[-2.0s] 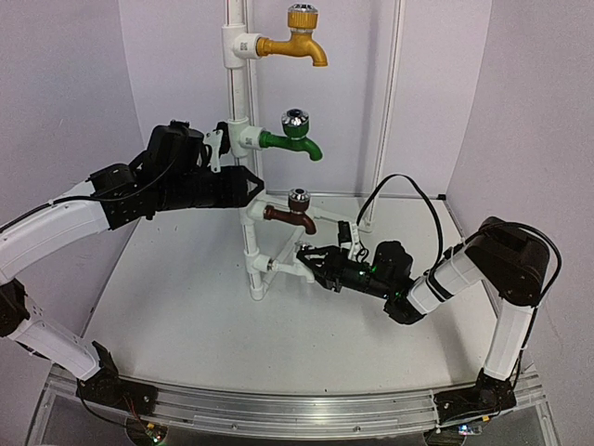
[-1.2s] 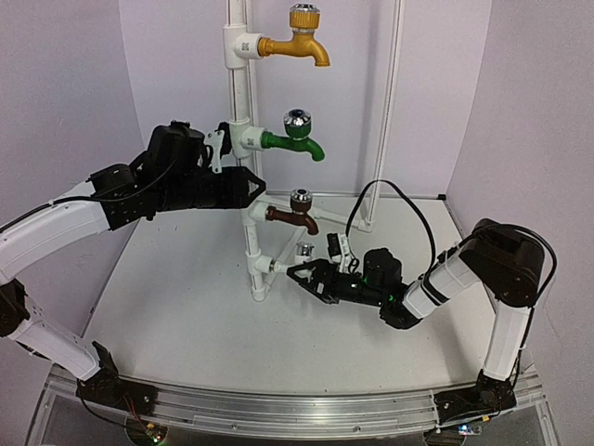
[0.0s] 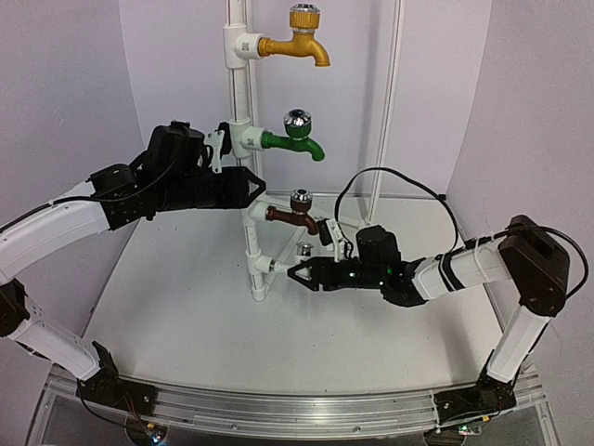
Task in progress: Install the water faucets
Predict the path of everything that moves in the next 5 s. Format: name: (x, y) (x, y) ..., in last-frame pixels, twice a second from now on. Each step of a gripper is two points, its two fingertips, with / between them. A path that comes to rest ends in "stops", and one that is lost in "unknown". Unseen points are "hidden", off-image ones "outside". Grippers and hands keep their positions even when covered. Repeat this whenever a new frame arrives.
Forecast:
white faucet with chrome cap: (297, 264) (297, 264) (298, 265) (299, 265) (300, 266) (301, 268) (301, 268) (299, 269) (292, 274) stops
white pipe frame with colored faucets: (289, 143) (289, 143) (289, 143) (291, 143) (293, 145) (295, 147) (295, 147) (293, 148) (283, 151) (277, 151) (276, 151)
left gripper: (266, 186)/(261, 182) (267, 186)/(261, 182) (267, 187)/(262, 183) (268, 188)/(262, 184) (269, 191)/(263, 186) (273, 192)/(266, 187) (268, 187)/(265, 182) (261, 184)/(260, 179) (248, 188)/(248, 184) (243, 188)/(242, 183) (242, 187)/(241, 183)
right gripper: (287, 272)/(291, 269) (310, 262)/(315, 275) (333, 252)/(339, 282) (335, 246)/(344, 280) (314, 248)/(328, 272) (311, 250)/(323, 273) (310, 252)/(322, 275) (305, 255)/(318, 276) (289, 260)/(304, 278) (277, 266)/(295, 282) (277, 270)/(292, 284)

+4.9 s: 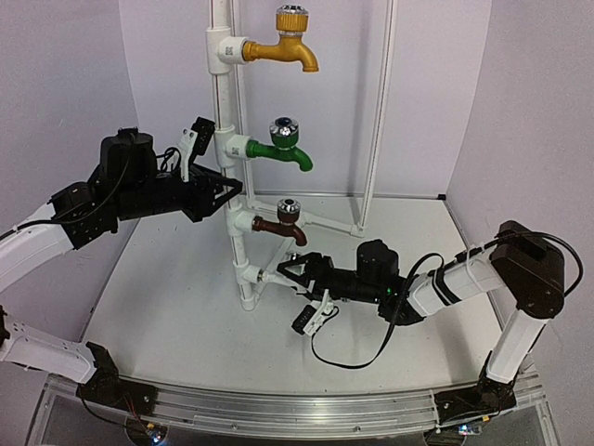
white faucet with chrome cap: (289, 275) (287, 274) (283, 270) (289, 280) (314, 291) (301, 305) (287, 301) (286, 292) (284, 286) (282, 284) (297, 285)
left gripper: (242, 188)/(241, 183) (241, 187)/(241, 183) (238, 185)/(238, 180) (237, 184)/(235, 179) (237, 192)/(233, 188) (210, 203)/(208, 197) (268, 288)/(266, 283) (277, 280)/(274, 275) (279, 273)/(276, 269) (278, 272)/(276, 268) (266, 254)/(263, 249)
right gripper: (277, 268)/(293, 283) (277, 274)/(288, 286) (275, 276)/(280, 283) (278, 283)/(280, 291) (305, 278)/(302, 288) (297, 282)/(292, 291) (286, 275)/(282, 285) (288, 266)/(284, 277) (293, 258)/(284, 274) (286, 265)/(277, 279) (294, 275)/(286, 285)

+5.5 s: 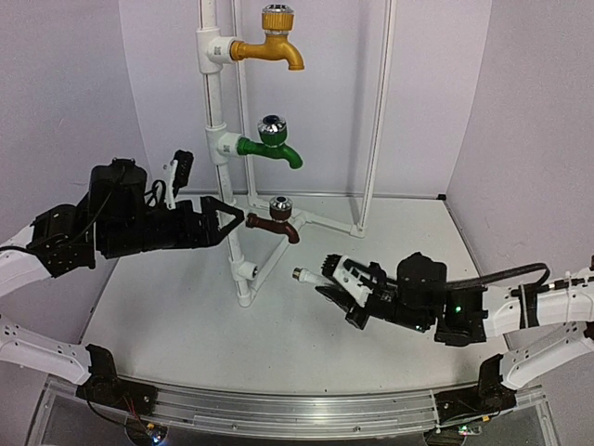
white faucet with chrome cap: (326, 286) (313, 282) (302, 272) (297, 277) (293, 277) (296, 276) (298, 272) (297, 274) (295, 274) (293, 271) (293, 266)
left gripper: (244, 217)/(240, 212) (241, 188)/(238, 183) (247, 198)/(244, 192) (240, 222)/(238, 216) (288, 272)/(286, 266) (291, 266)/(287, 259) (288, 260)/(285, 253) (288, 261)/(285, 254) (286, 260)/(283, 253) (286, 255)/(283, 249) (285, 251)/(282, 245)
right gripper: (322, 279)/(315, 288) (305, 272)/(305, 285) (295, 262)/(294, 277) (293, 266)/(289, 281) (289, 263)/(285, 280) (289, 254)/(285, 278) (294, 246)/(296, 268) (286, 252)/(289, 271) (285, 249)/(288, 270) (283, 250)/(284, 273) (284, 251)/(285, 268)

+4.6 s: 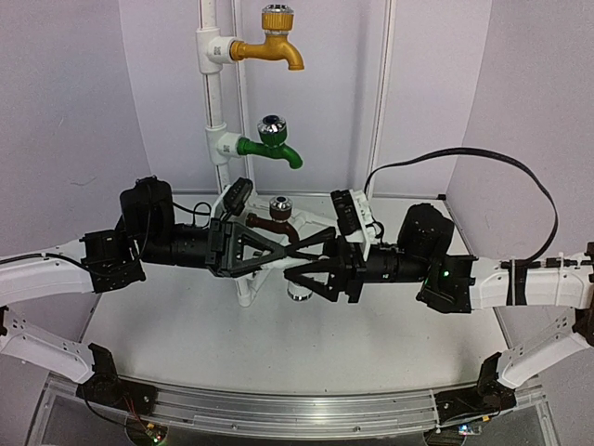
white faucet with chrome cap: (292, 270) (293, 266) (310, 275) (317, 280) (302, 280) (290, 271) (287, 272) (282, 274) (277, 272) (274, 271) (269, 271)
white pipe frame with colored faucets: (268, 148) (268, 148) (268, 148) (269, 147) (271, 147) (271, 148) (269, 148) (266, 146) (262, 140) (257, 141) (253, 143)
left gripper: (286, 255)/(283, 248) (285, 251)/(282, 244) (259, 223)/(257, 216) (237, 184)/(234, 177) (249, 170)/(245, 165) (251, 179)/(246, 175) (249, 179)/(246, 174) (247, 178)/(243, 173) (239, 171)/(235, 166) (230, 171)/(228, 165) (225, 172)/(223, 167)
right gripper: (283, 250)/(284, 273) (284, 251)/(285, 267) (303, 262)/(300, 277) (309, 270)/(307, 283) (290, 270)/(291, 283) (279, 262)/(280, 276) (277, 263)/(278, 277) (272, 268)/(275, 282) (269, 267)/(271, 281) (266, 266)/(267, 280) (260, 265)/(261, 279)

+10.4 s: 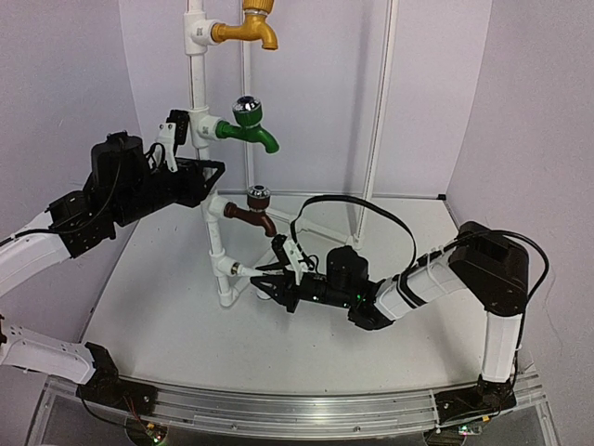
white faucet with chrome cap: (257, 280) (257, 280) (257, 279) (272, 282) (277, 281) (277, 282) (277, 281) (278, 280) (279, 280) (283, 283) (287, 286)
white pipe frame with colored faucets: (253, 142) (252, 142) (252, 143) (265, 143) (265, 144) (262, 144) (266, 145) (270, 146) (274, 147) (277, 147) (280, 148)
left gripper: (225, 169)/(223, 164) (223, 169)/(222, 163) (224, 169)/(222, 163) (240, 177)/(239, 171) (242, 177)/(239, 172) (240, 177)/(238, 172) (243, 178)/(241, 173) (246, 179)/(244, 173) (249, 180)/(247, 174) (251, 182)/(249, 176) (254, 184)/(252, 177)
right gripper: (255, 268)/(250, 280) (254, 267)/(249, 276) (255, 266)/(250, 273) (270, 272)/(265, 278) (276, 269)/(271, 274) (276, 269)/(271, 274) (280, 278)/(273, 273) (284, 287)/(275, 271) (294, 287)/(283, 272) (321, 265)/(307, 277) (348, 244)/(332, 283)

